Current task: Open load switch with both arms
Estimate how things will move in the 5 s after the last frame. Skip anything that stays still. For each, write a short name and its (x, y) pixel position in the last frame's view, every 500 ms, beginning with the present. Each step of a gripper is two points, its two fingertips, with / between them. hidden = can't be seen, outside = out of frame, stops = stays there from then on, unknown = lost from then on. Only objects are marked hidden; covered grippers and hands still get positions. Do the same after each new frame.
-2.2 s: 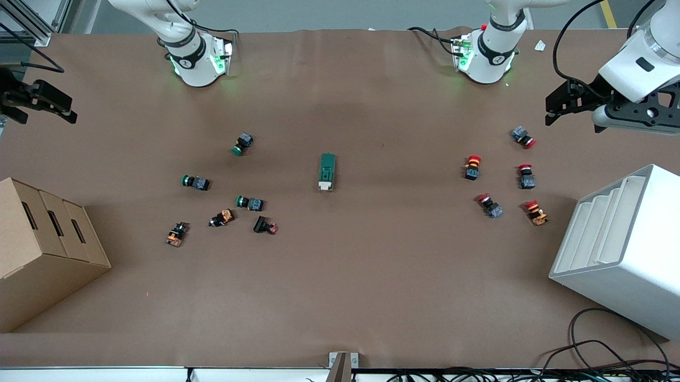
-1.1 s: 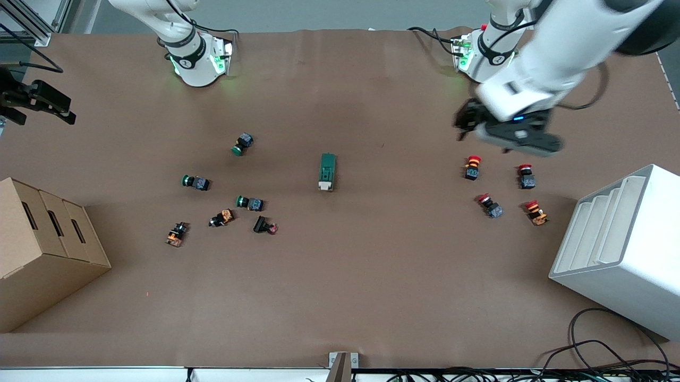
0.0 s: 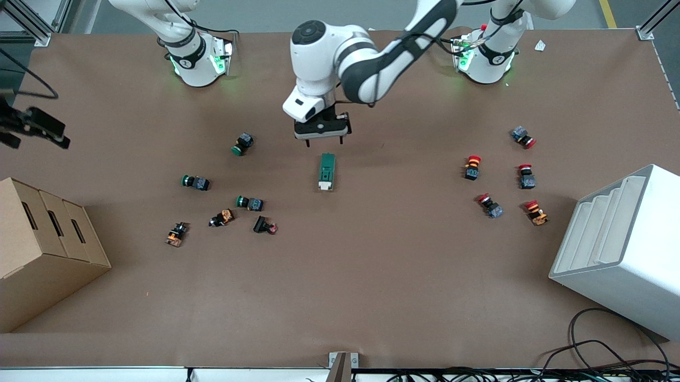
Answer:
robot's left gripper: (309, 145)/(339, 142) (307, 147)/(334, 145) (315, 149)/(340, 148) (318, 156)/(344, 156) (317, 160)/(344, 161) stops
robot's right gripper: (21, 145)/(67, 145) (46, 167)/(88, 168) (128, 169)/(162, 182) (186, 177)/(215, 196) (230, 182)/(247, 210) (254, 185)/(264, 215) (283, 194)/(288, 224) (309, 182)/(312, 210) (316, 165)/(320, 192) (321, 153)/(324, 180) (319, 147)/(324, 173)

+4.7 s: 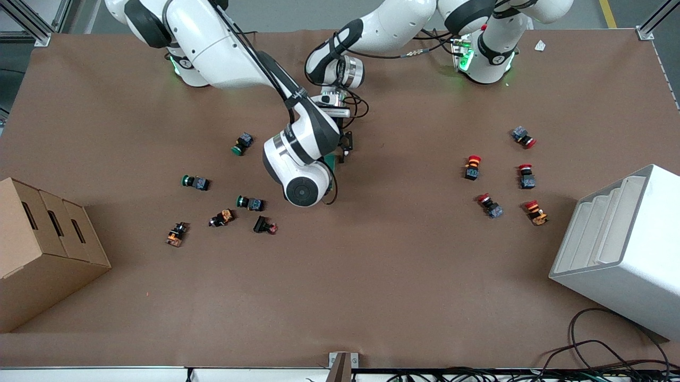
robot's left gripper: (316, 162)/(342, 163) (316, 162)/(342, 163) (316, 162)/(342, 163) (317, 162)/(342, 163) (317, 162)/(342, 163) (317, 162)/(342, 163) (318, 158)/(344, 158) (315, 149)/(341, 144) (326, 164)/(356, 154) (412, 190)/(451, 181) (489, 180)/(536, 178)
robot's right gripper: (320, 152)/(324, 178) (320, 143)/(325, 169) (321, 138)/(326, 165) (326, 128)/(332, 154) (320, 132)/(326, 158) (289, 155)/(299, 181) (233, 197)/(255, 220) (160, 228)/(190, 243) (91, 220)/(130, 225) (61, 189)/(104, 190) (37, 174)/(83, 175)

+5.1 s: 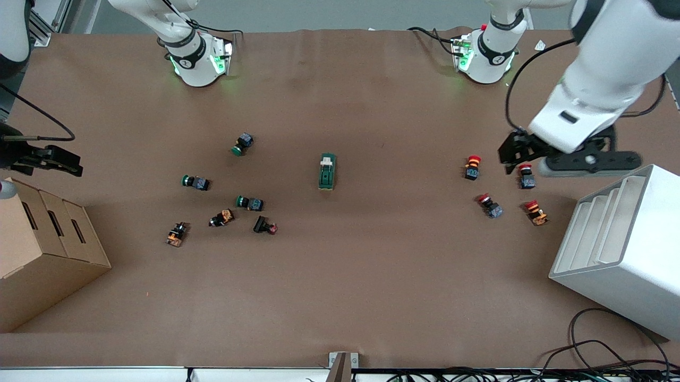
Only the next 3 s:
robot's left gripper: (510, 171)/(557, 170) (546, 134)/(594, 136) (554, 121)/(600, 124) (573, 117)/(620, 117) (567, 114)/(613, 116) stops
robot's right gripper: (33, 171)/(79, 172) (23, 161)/(70, 161) (18, 154)/(66, 155) (14, 150)/(63, 150) (25, 150)/(71, 149) (26, 139)/(71, 138) (26, 115)/(72, 113)

